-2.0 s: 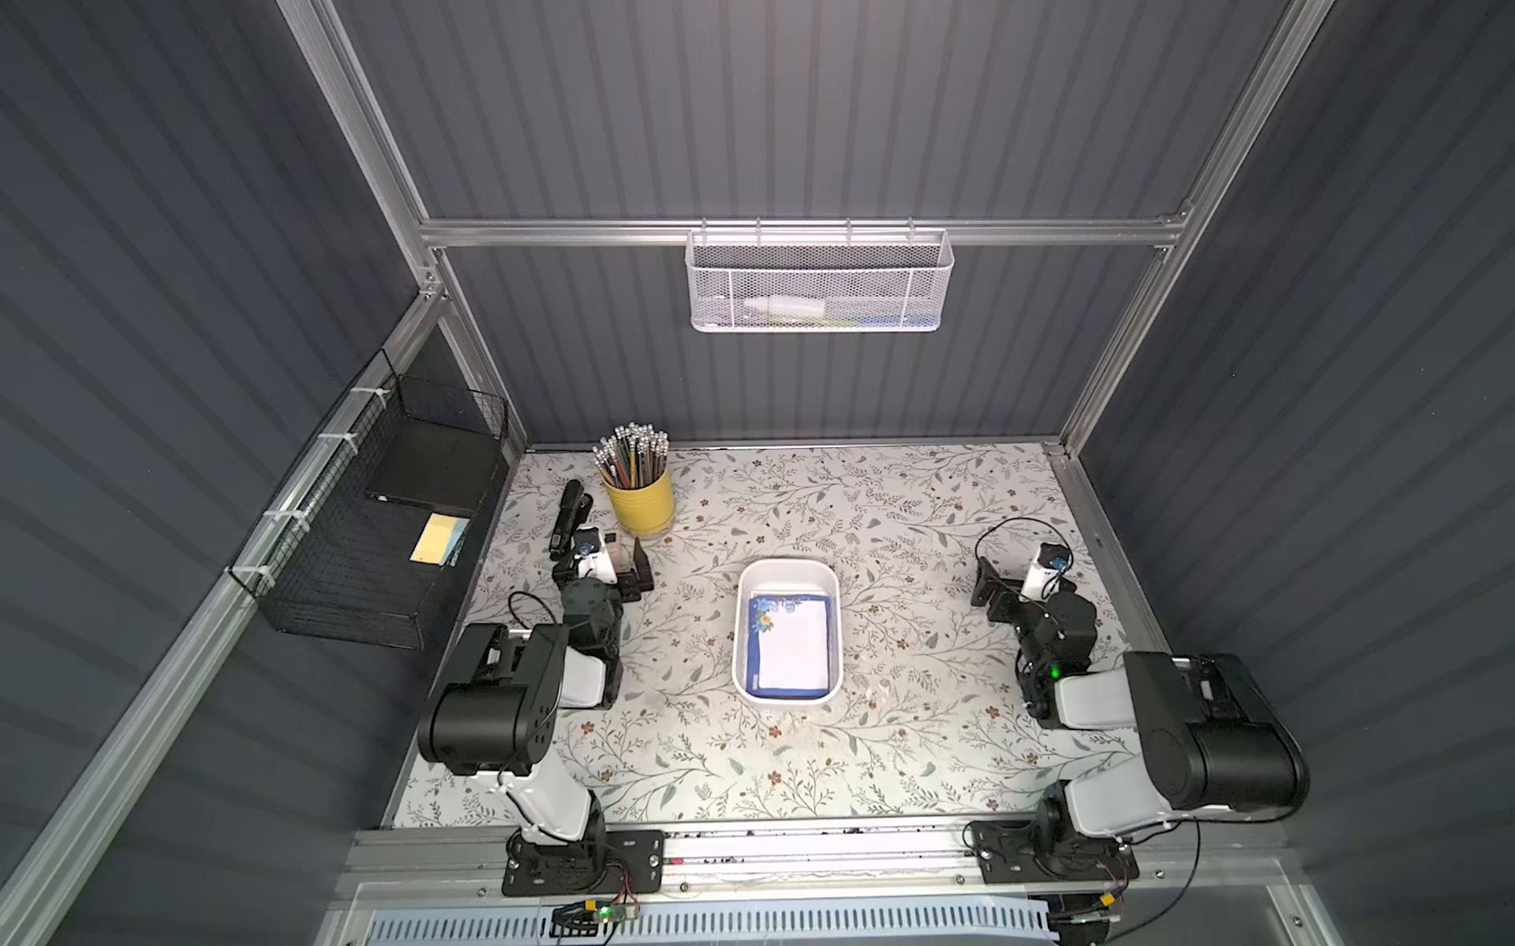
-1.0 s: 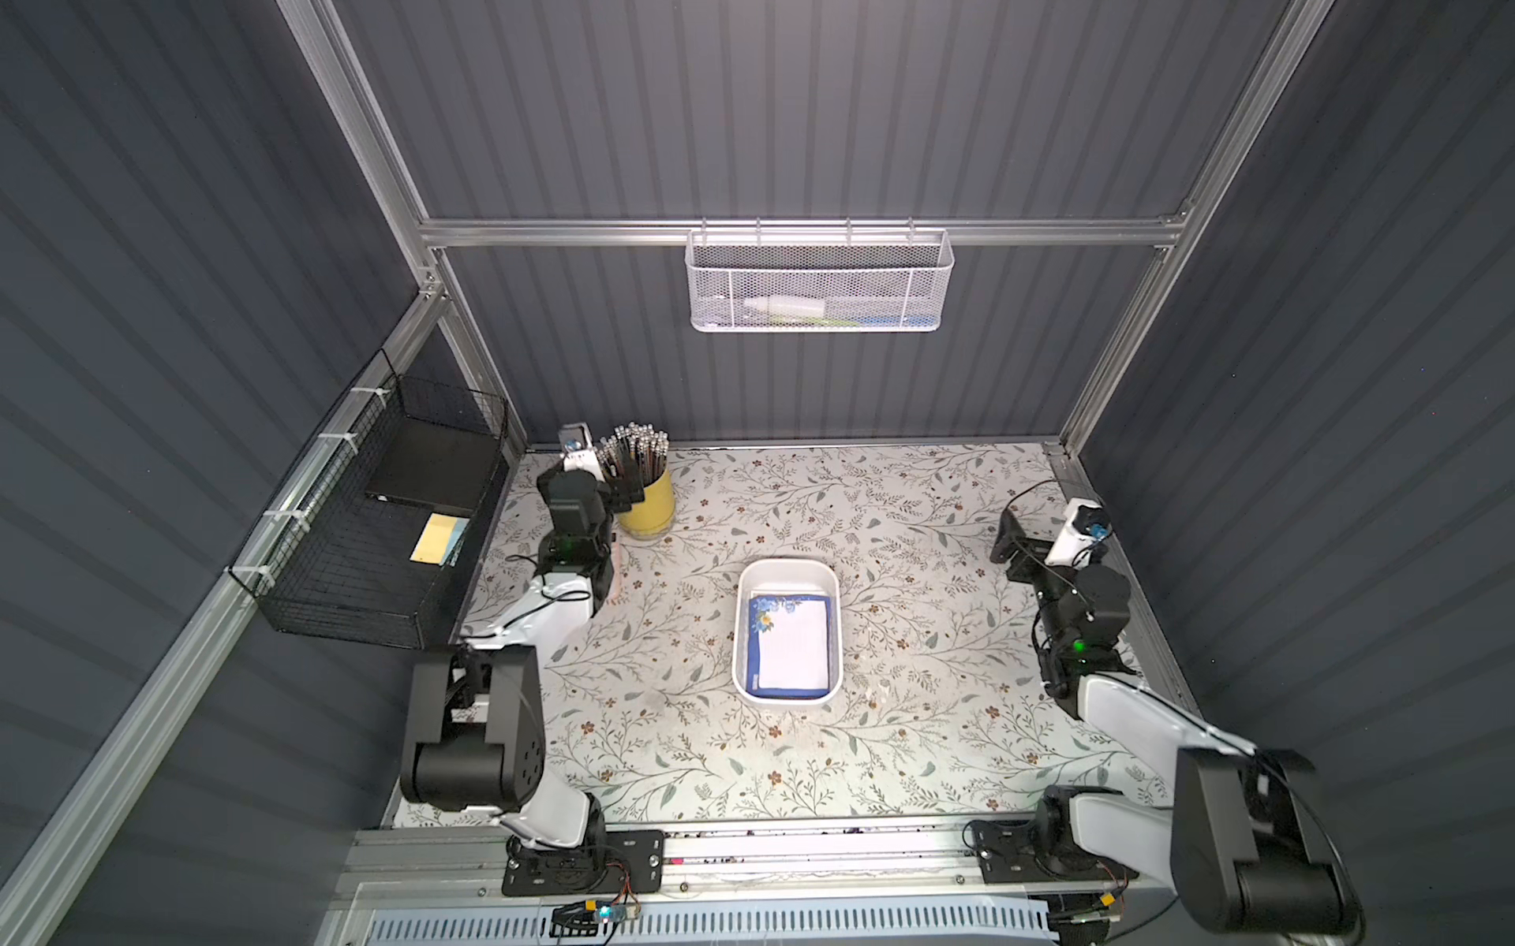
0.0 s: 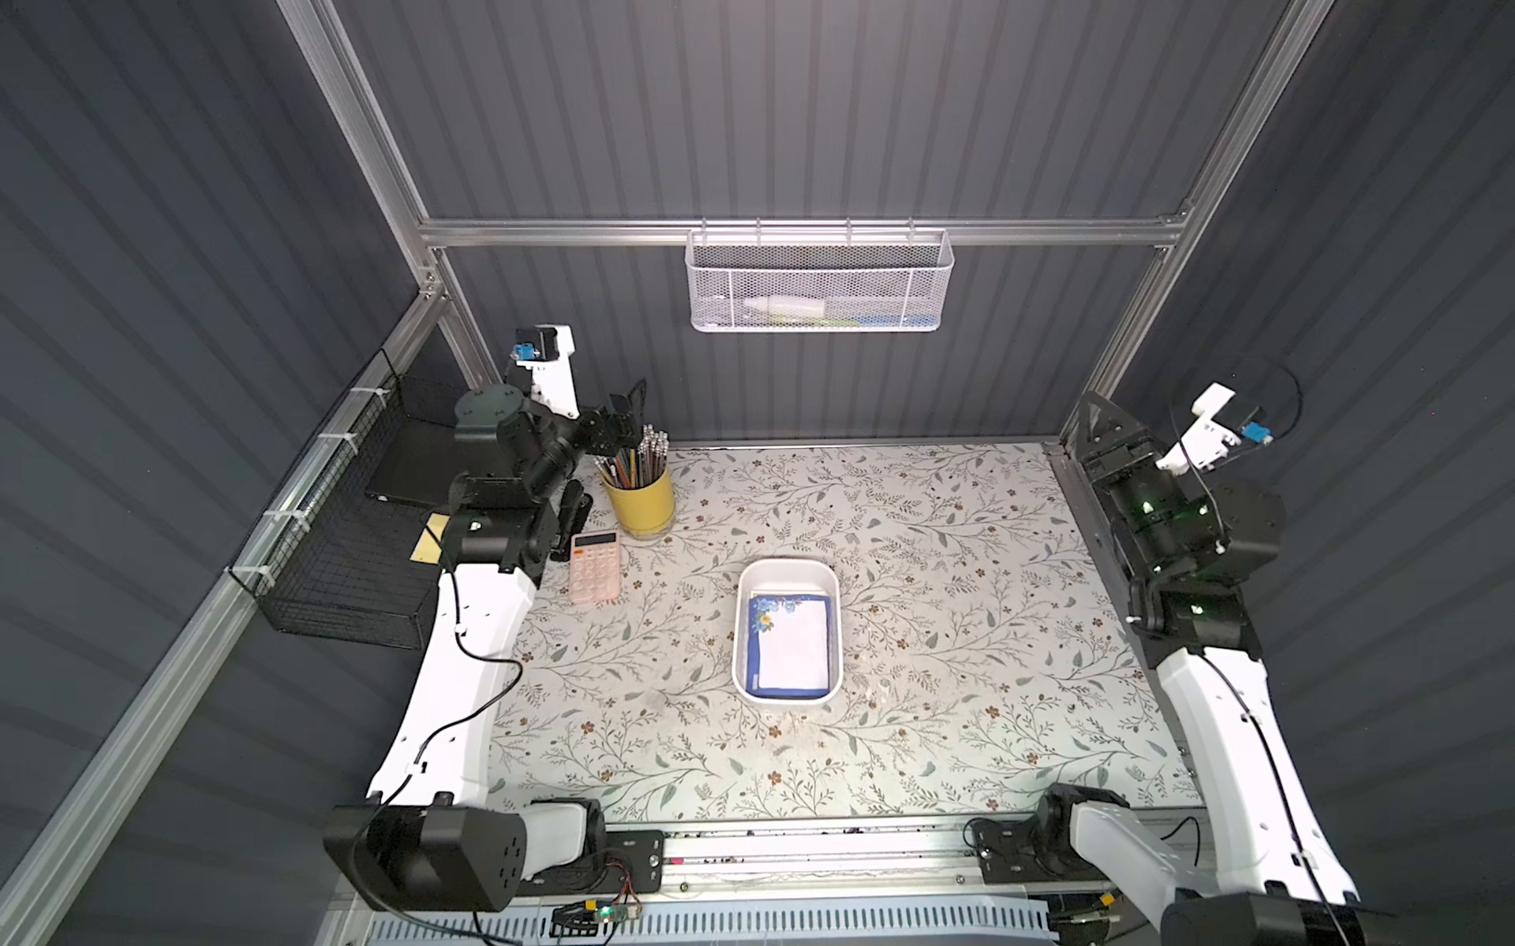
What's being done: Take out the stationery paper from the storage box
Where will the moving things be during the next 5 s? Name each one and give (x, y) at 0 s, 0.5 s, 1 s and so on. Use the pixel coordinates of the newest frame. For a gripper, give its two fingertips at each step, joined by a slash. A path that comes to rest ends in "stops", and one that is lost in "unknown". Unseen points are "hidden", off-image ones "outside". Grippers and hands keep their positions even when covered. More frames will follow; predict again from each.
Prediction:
robot's left gripper: (577, 378)/(640, 384) (683, 487)/(711, 487) (780, 596)/(813, 594) (768, 616)/(804, 610) (757, 623)/(795, 618) (756, 625)/(793, 621) (754, 634)/(790, 630) (757, 637)/(787, 633) (764, 635)/(782, 632) (776, 631)/(777, 631) (778, 623)/(778, 623)
robot's right gripper: (1086, 396)/(1103, 409) (1005, 428)/(1031, 437) (964, 446)/(991, 454) (957, 457)/(987, 464) (954, 469)/(984, 476) (953, 474)/(983, 480) (953, 475)/(982, 482) (951, 477)/(981, 483) (951, 477)/(981, 484) (951, 479)/(980, 486) (883, 498)/(912, 497)

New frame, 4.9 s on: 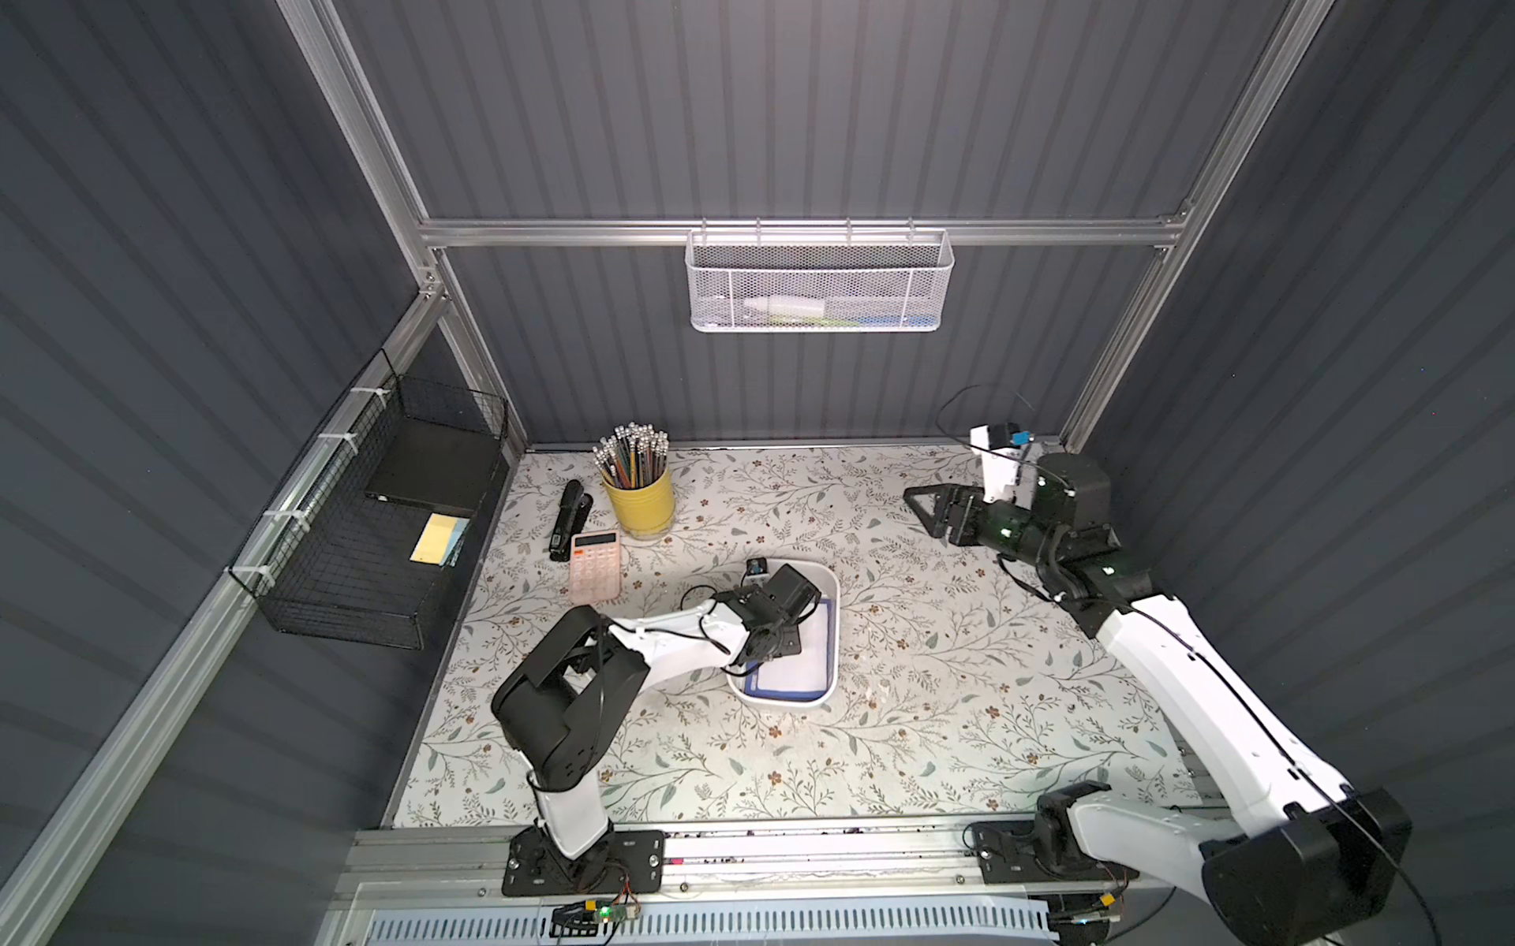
robot's left gripper: (776, 631)/(776, 631) (774, 578)/(776, 577) (702, 560)/(741, 541) (694, 572)/(732, 552) (700, 583)/(738, 564) (702, 588)/(740, 570) (706, 590)/(744, 572) (709, 595)/(746, 577) stops
robot's right gripper: (906, 493)/(935, 496) (821, 543)/(851, 538) (771, 582)/(795, 571) (773, 596)/(797, 582) (773, 605)/(797, 588) (778, 614)/(801, 596) (778, 618)/(801, 598) (781, 618)/(800, 601) (787, 613)/(793, 609) (790, 605)/(790, 605) (783, 587)/(804, 571)

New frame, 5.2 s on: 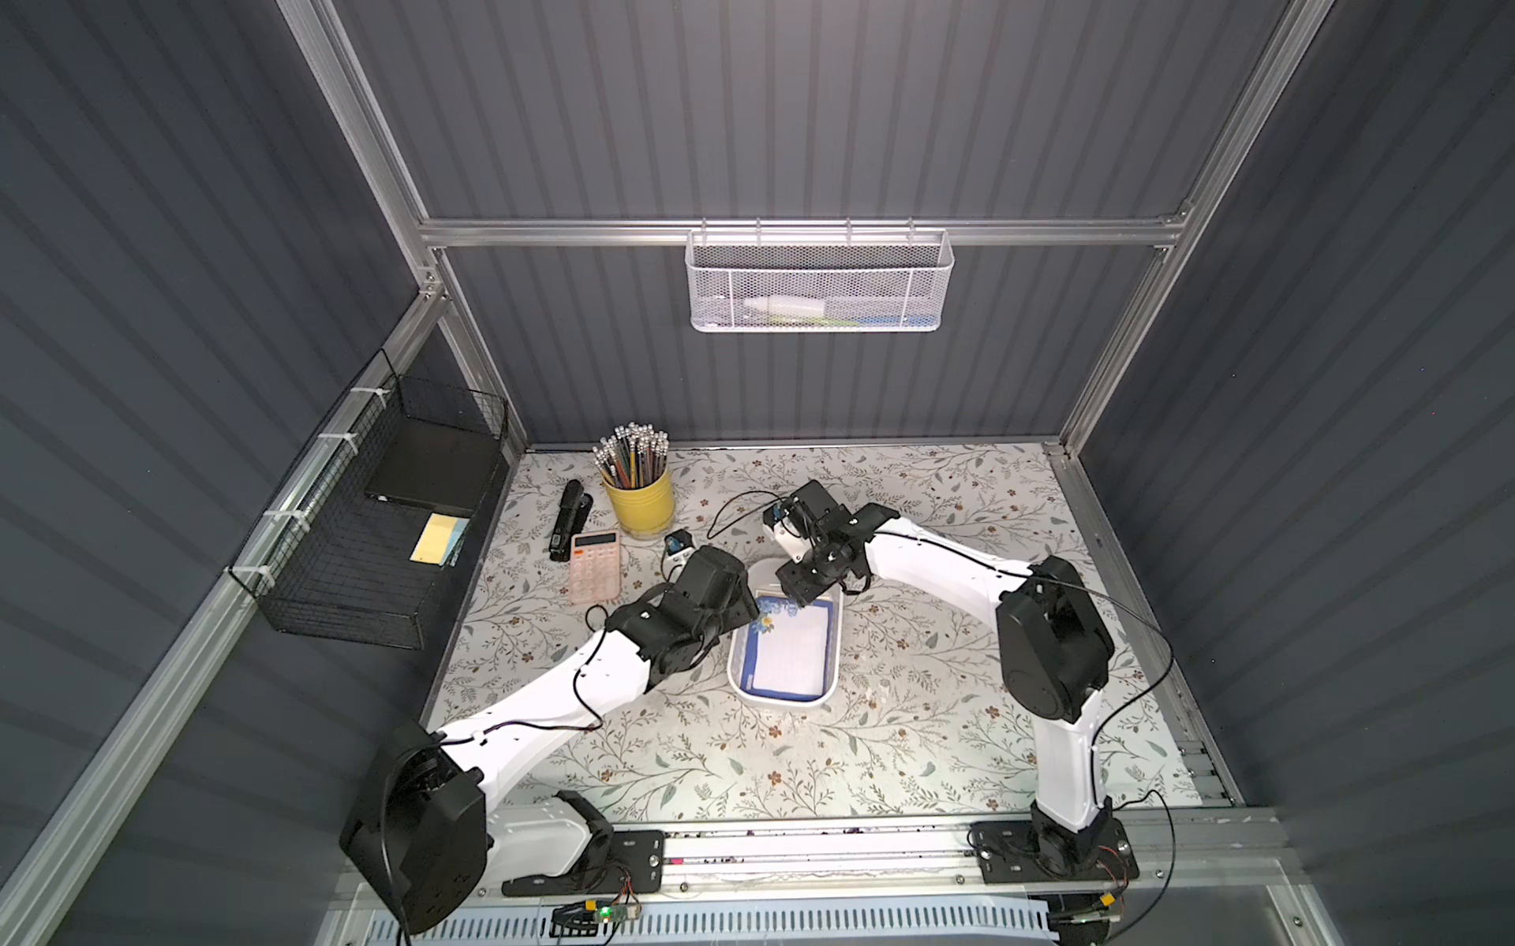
robot's right gripper: (785, 592)/(807, 575) (785, 613)/(808, 594) (782, 618)/(806, 597) (784, 617)/(803, 601) (791, 612)/(799, 605) (800, 614)/(801, 613) (783, 595)/(816, 575) (771, 605)/(816, 593) (780, 631)/(827, 619) (788, 642)/(841, 628) (791, 646)/(836, 647)

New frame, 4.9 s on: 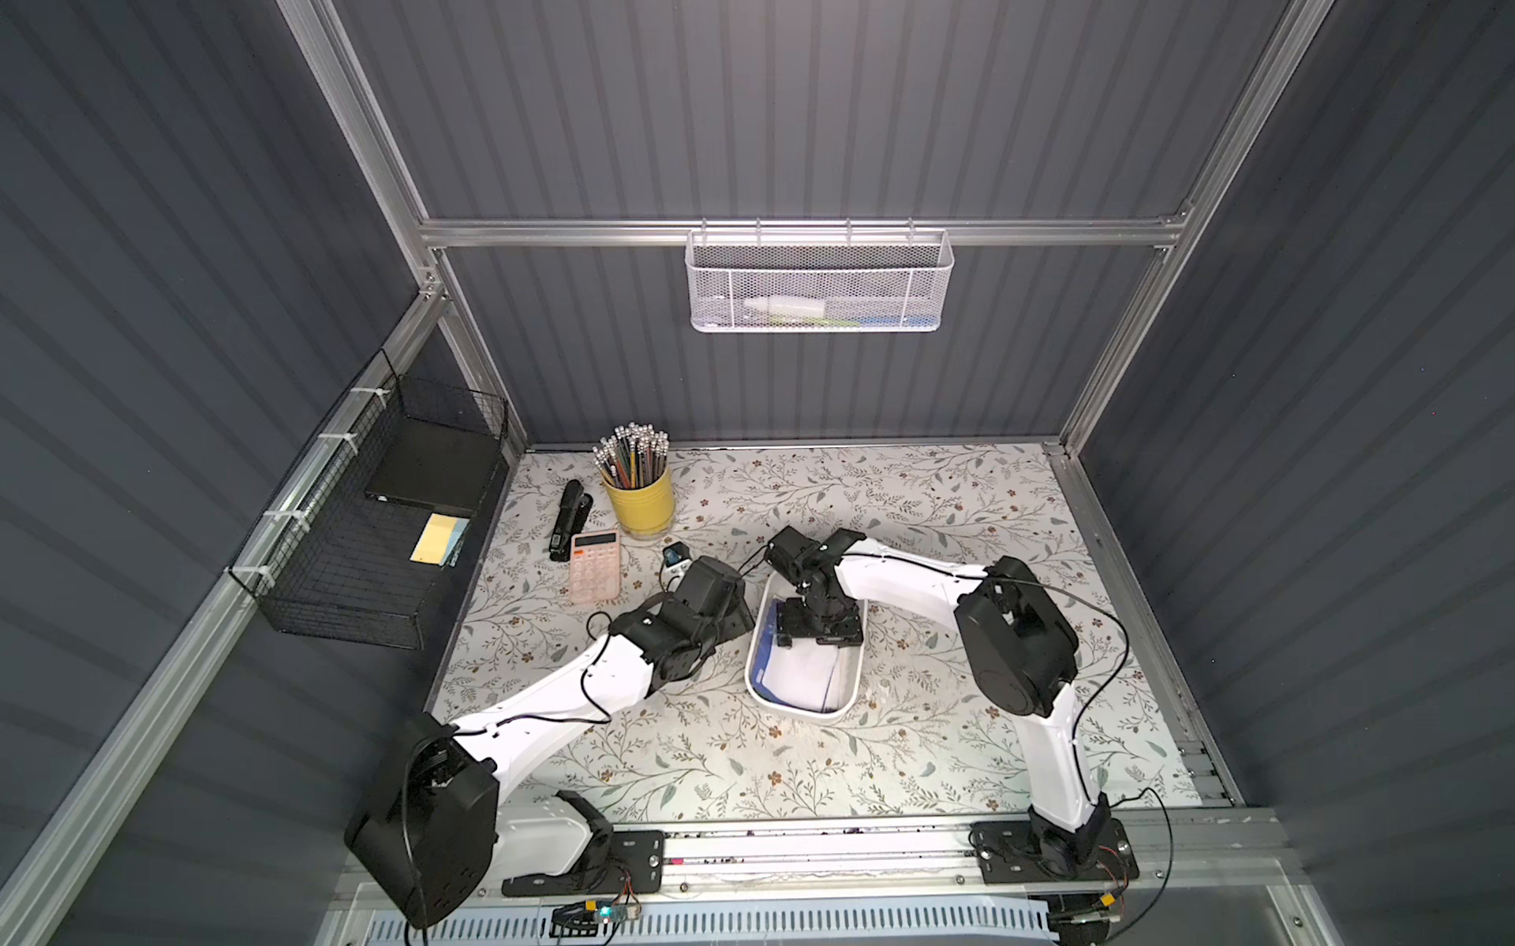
blue-bordered stationery paper: (802, 653) (797, 647) (803, 629) (822, 596) (854, 517) (821, 483) (817, 485) (808, 497) (810, 506) (814, 514) (809, 523)
robot's left gripper: (706, 615)/(743, 598) (708, 618)/(745, 601) (710, 618)/(747, 601) (703, 588)/(740, 571) (720, 511)/(741, 514) (765, 526)/(772, 541) (765, 538)/(776, 554) (767, 537)/(776, 552) (772, 545)/(774, 567) stops
robot's right gripper: (788, 647)/(837, 647) (804, 642)/(823, 641) (816, 609)/(825, 607) (821, 568)/(822, 567) (864, 492)/(865, 492) (839, 469)/(840, 470) (835, 467)/(836, 468) (828, 485)/(830, 486) (836, 493)/(838, 494) (832, 501)/(835, 502) (815, 520)/(817, 521)

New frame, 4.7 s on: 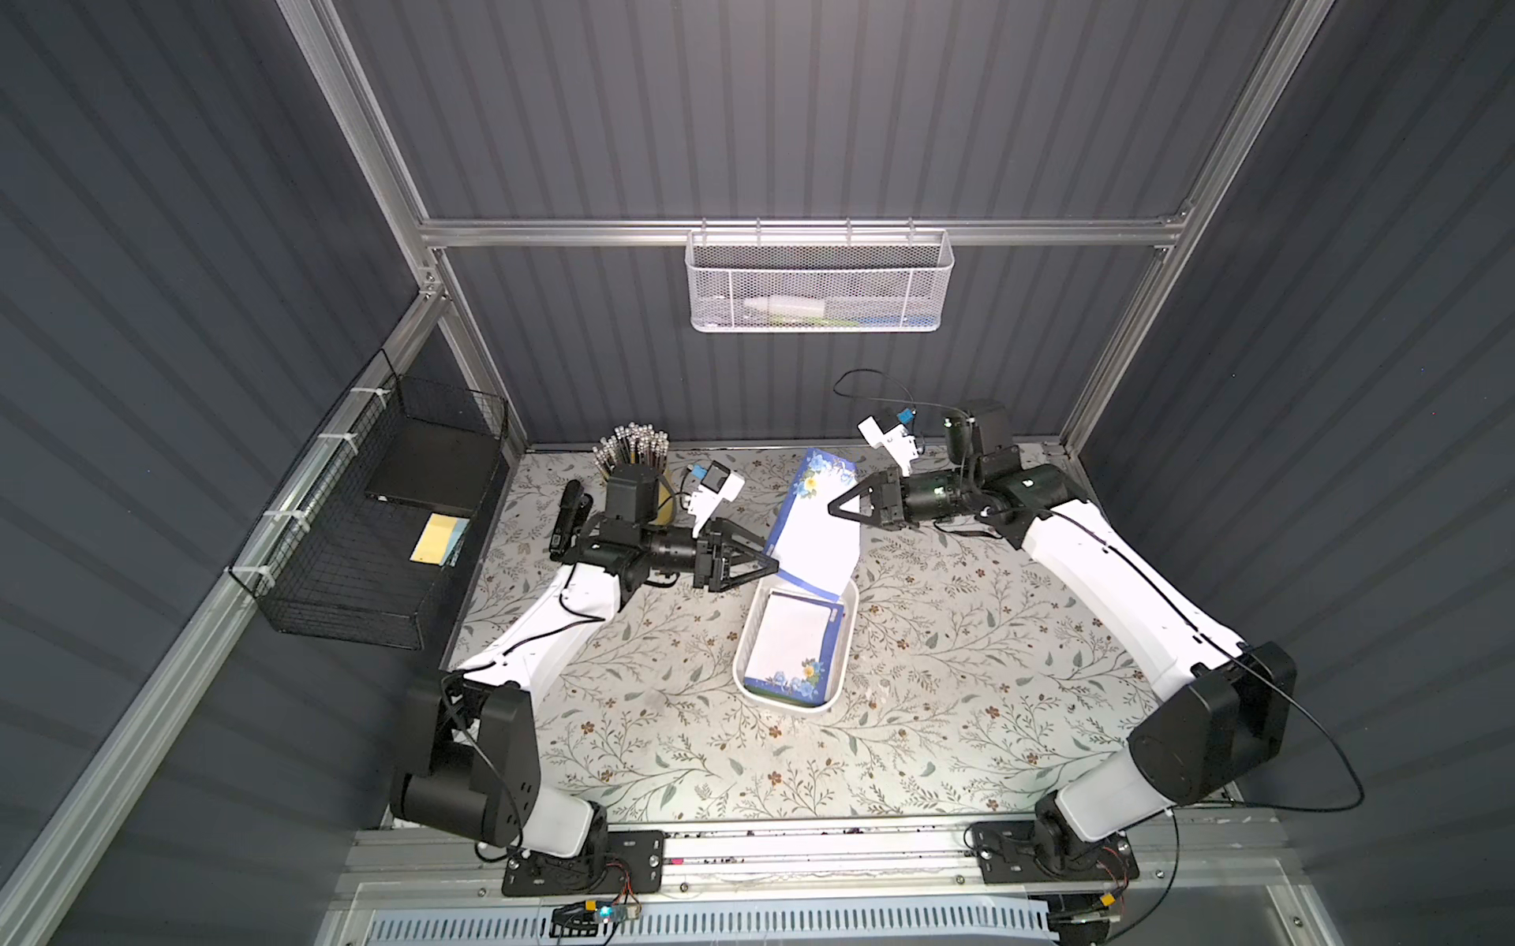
blue-bordered stationery paper: (817, 525) (803, 522) (782, 512) (695, 523) (686, 565) (679, 594) stops
robot's left gripper: (774, 552)/(776, 570) (775, 557)/(776, 565) (765, 539)/(765, 539) (667, 528)/(667, 528) (683, 562)/(683, 562) (656, 613)/(667, 607) (589, 600)/(640, 578) (573, 495)/(627, 477) (598, 525)/(647, 507) stops
robot's right gripper: (829, 510)/(831, 510) (811, 522)/(814, 523) (804, 511)/(829, 516) (808, 511)/(836, 514) (806, 514)/(835, 518) (803, 519)/(831, 524) (797, 530)/(829, 532) (789, 610)/(830, 595) (796, 624)/(837, 607) (795, 630)/(834, 611) (801, 633)/(825, 622)

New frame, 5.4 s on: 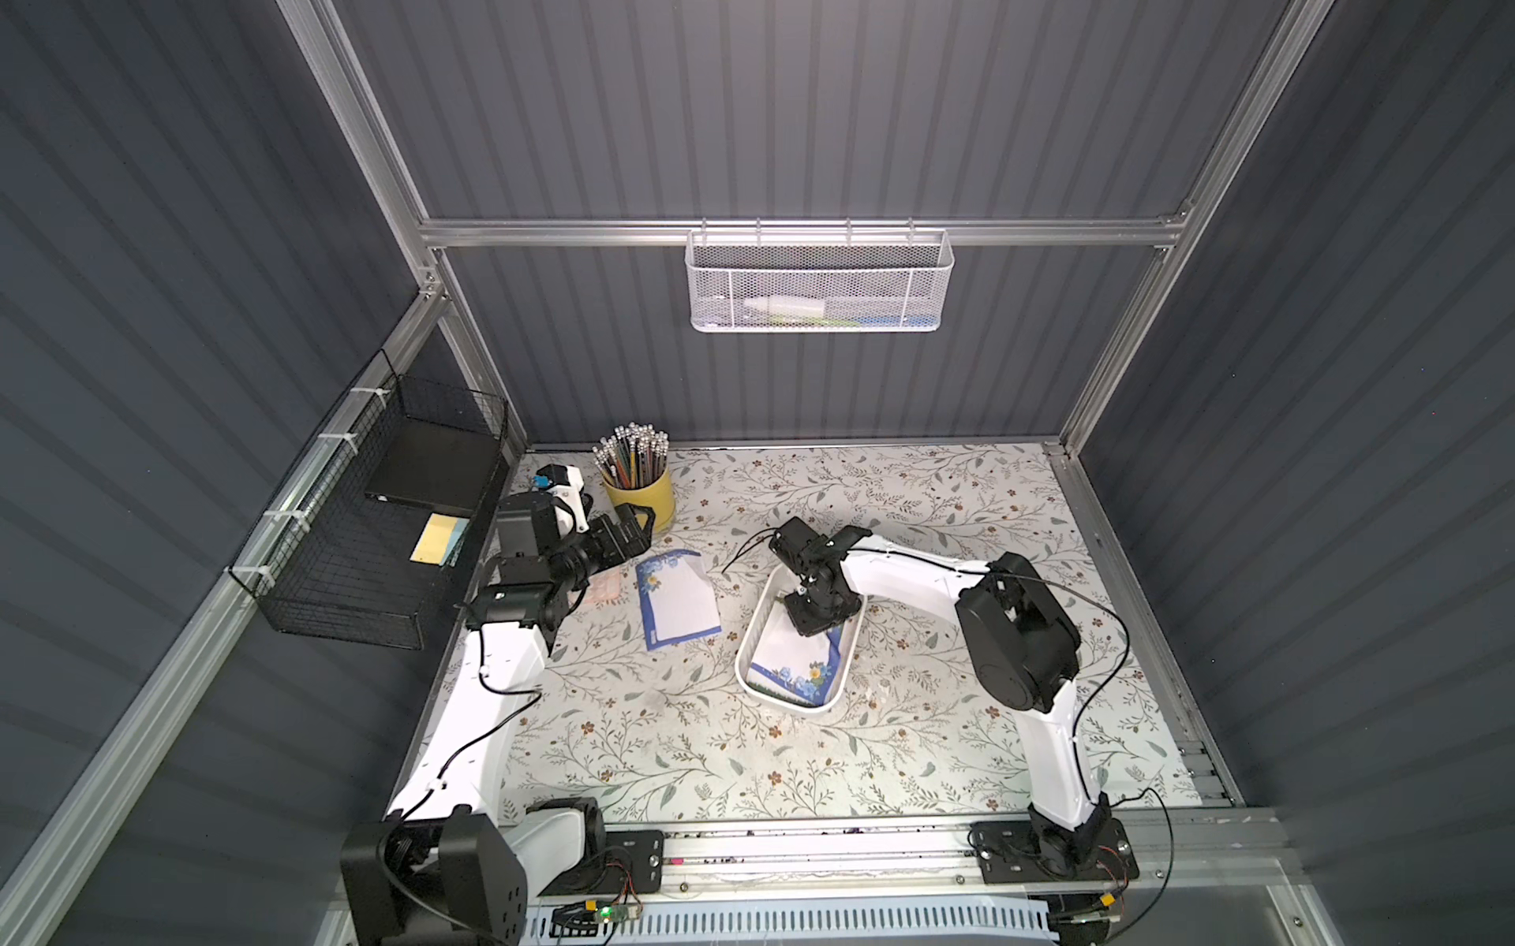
blue-bordered stationery paper: (800, 646) (805, 636) (819, 598) (795, 530) (790, 521) (783, 522) (773, 529) (757, 530) (716, 530) (697, 552) (686, 577)
robot's left gripper: (605, 530)/(651, 511) (619, 534)/(662, 516) (667, 538)/(695, 530) (724, 539)/(745, 544) (731, 516)/(753, 526) (736, 517)/(753, 525) (743, 524)/(746, 526) (735, 529)/(735, 529) (698, 518)/(698, 518) (690, 553)/(690, 553) (664, 578)/(673, 574)
robot's right gripper: (808, 628)/(816, 625) (813, 604)/(823, 600) (821, 557)/(833, 553) (815, 507)/(828, 504) (813, 493)/(825, 491) (802, 504)/(814, 503) (798, 509)/(810, 508) (793, 512)/(817, 509) (795, 517)/(821, 513) stops

